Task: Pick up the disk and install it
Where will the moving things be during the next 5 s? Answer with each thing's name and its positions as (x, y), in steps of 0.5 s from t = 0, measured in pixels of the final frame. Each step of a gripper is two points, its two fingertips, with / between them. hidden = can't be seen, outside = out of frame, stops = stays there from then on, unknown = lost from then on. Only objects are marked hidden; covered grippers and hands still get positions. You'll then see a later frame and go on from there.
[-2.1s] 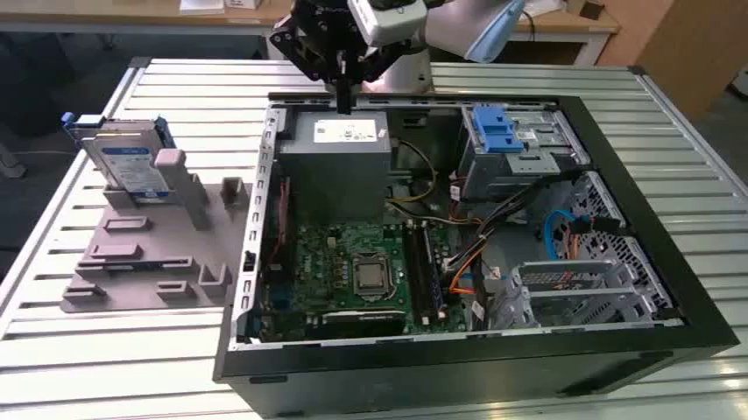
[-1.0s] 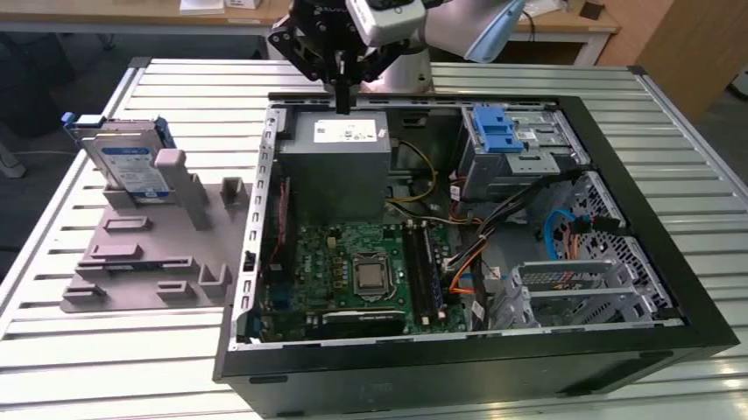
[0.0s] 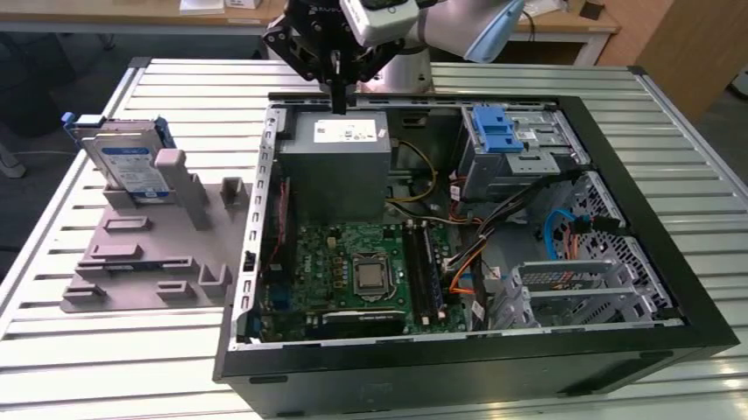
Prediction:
gripper: (344, 112)/(343, 112) (340, 112)/(340, 112) (337, 112)/(336, 112) (333, 112)/(333, 112) (330, 112)/(330, 112) (327, 113)/(326, 113) (324, 113)/(324, 113) (322, 113)/(321, 113) (319, 113)/(319, 113) stops

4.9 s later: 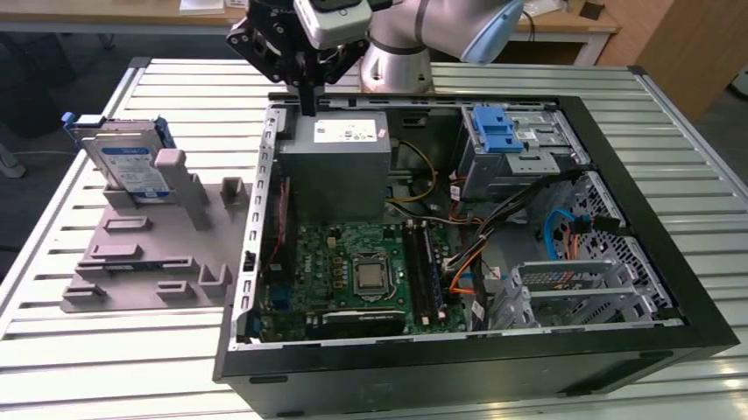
gripper: (315, 114)/(314, 114) (311, 114)/(311, 114) (307, 114)/(307, 114) (303, 115)/(303, 115) (300, 115)/(299, 115) (296, 115)/(296, 115) (293, 115)/(293, 115) (290, 116)/(290, 116) (287, 116)/(286, 116) (282, 116)/(282, 116) (279, 117)/(278, 117)

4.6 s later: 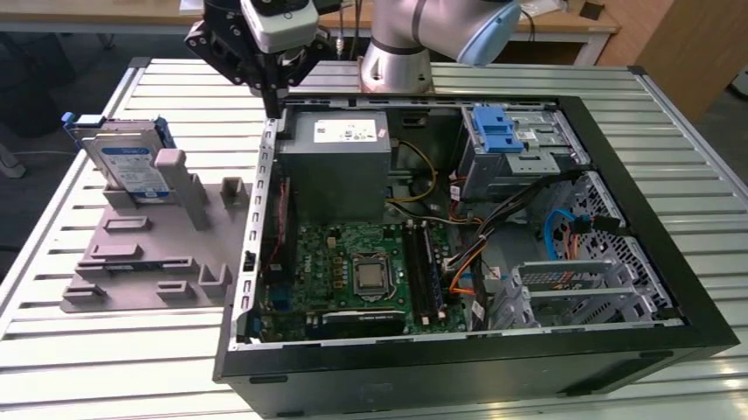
gripper: (282, 116)/(281, 116) (278, 117)/(278, 117) (275, 117)/(274, 117) (272, 117)/(271, 117) (268, 118)/(268, 118) (265, 118)/(265, 118) (262, 118)/(261, 118) (259, 119)/(258, 119) (256, 119)/(255, 119) (252, 119)/(251, 119) (249, 120)/(248, 119)

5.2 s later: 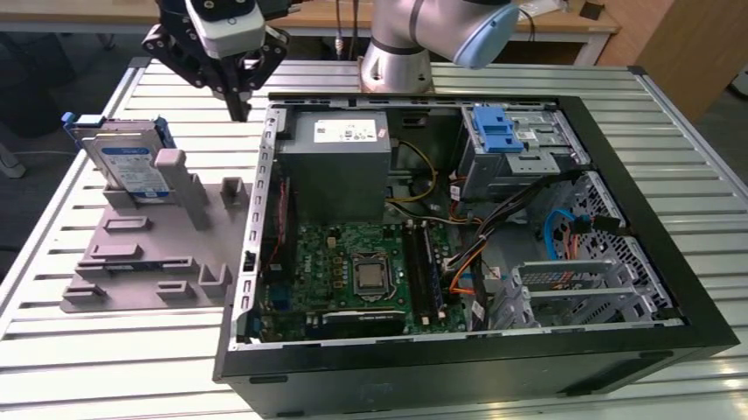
gripper: (247, 120)/(247, 120) (244, 120)/(243, 120) (240, 120)/(239, 120) (237, 121)/(236, 121) (232, 121)/(231, 121) (223, 121)/(223, 121) (212, 121)/(212, 121) (203, 121)/(202, 121) (193, 121)/(192, 121) (184, 121)/(183, 121) (174, 121)/(173, 121)

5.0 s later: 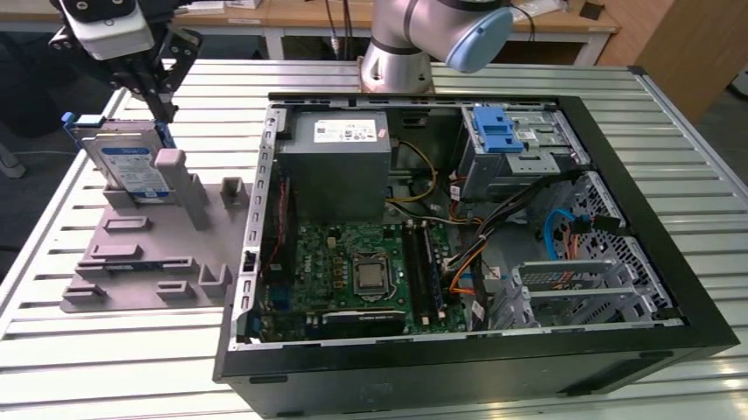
gripper: (174, 121)/(173, 121) (165, 122)/(165, 122) (158, 122)/(158, 122) (152, 122)/(151, 122) (145, 123)/(144, 123) (138, 123)/(137, 123) (131, 123)/(130, 123) (124, 124)/(123, 124) (117, 124)/(116, 124) (109, 123)/(109, 123) (103, 122)/(102, 122)

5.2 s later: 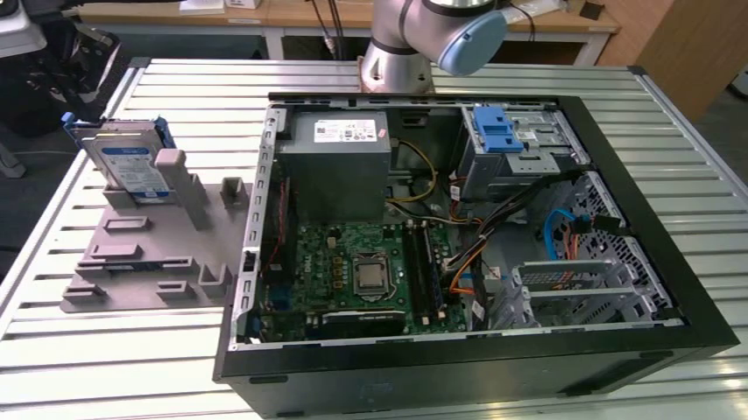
gripper: (100, 121)/(99, 121) (92, 121)/(92, 121) (87, 121)/(86, 121) (83, 120)/(82, 120) (86, 116)/(85, 116) stops

